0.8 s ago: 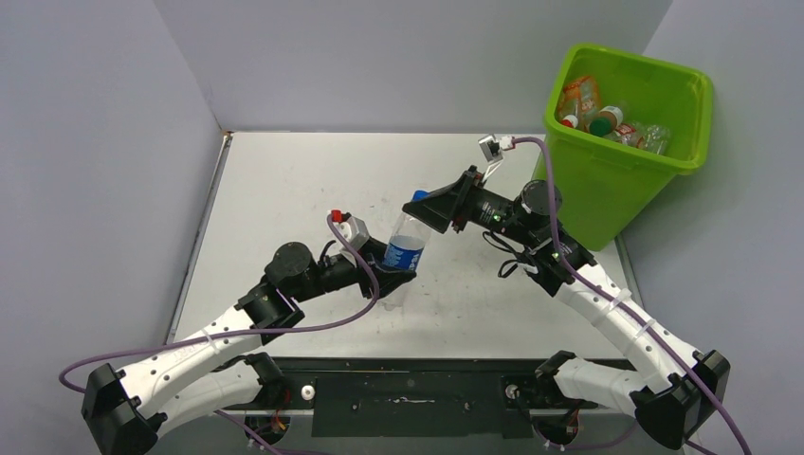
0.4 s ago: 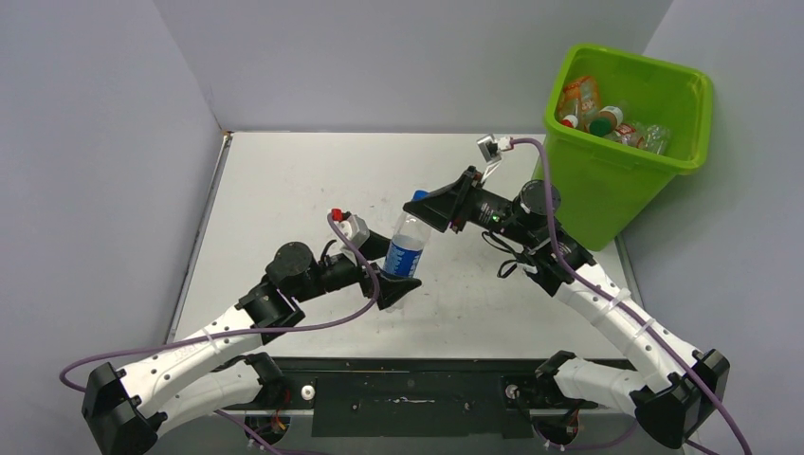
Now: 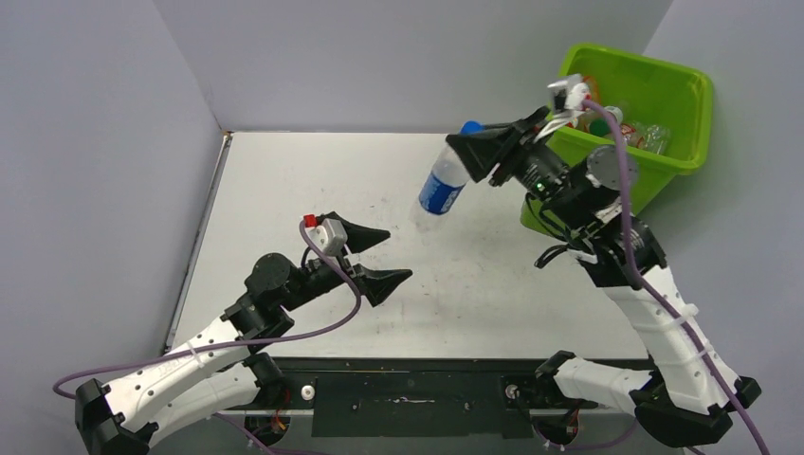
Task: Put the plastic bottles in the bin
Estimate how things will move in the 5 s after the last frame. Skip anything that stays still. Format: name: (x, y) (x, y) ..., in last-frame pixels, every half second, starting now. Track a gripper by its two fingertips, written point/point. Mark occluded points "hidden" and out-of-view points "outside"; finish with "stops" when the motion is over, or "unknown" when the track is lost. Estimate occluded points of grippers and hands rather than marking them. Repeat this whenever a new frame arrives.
clear plastic bottle with blue label and cap: (446, 180) (556, 76) (668, 65) hidden hidden (616, 121) stops
robot's left gripper: (390, 233)/(411, 269) (375, 225)/(402, 255) (354, 219)/(386, 240) (343, 218)/(376, 238) (345, 219)/(380, 236) (346, 220)/(382, 237) (343, 219)/(380, 236) (301, 217)/(347, 221) (299, 246)/(341, 253) (260, 247)/(299, 240) (254, 241)/(290, 232)
robot's right gripper: (451, 134)/(466, 127) (584, 29)/(607, 40) (694, 36)/(707, 54) (647, 41)/(663, 55) (633, 24)/(666, 58) (545, 7)/(587, 34) (516, 56)/(562, 76) (397, 159)/(440, 150) (410, 218)/(448, 216) (445, 230)/(482, 231) (453, 244)/(489, 241)

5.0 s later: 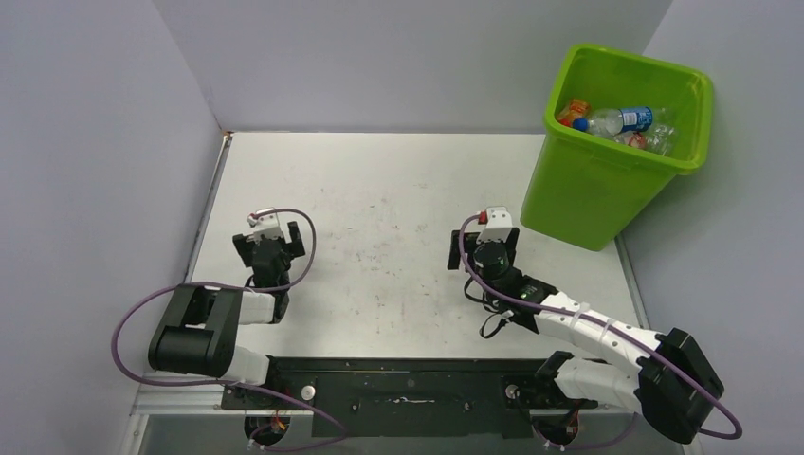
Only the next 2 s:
robot's right gripper: (454, 244)/(491, 242) (474, 222)/(510, 221) (507, 230)/(543, 230) (528, 238)/(564, 246) (529, 230)/(564, 238)

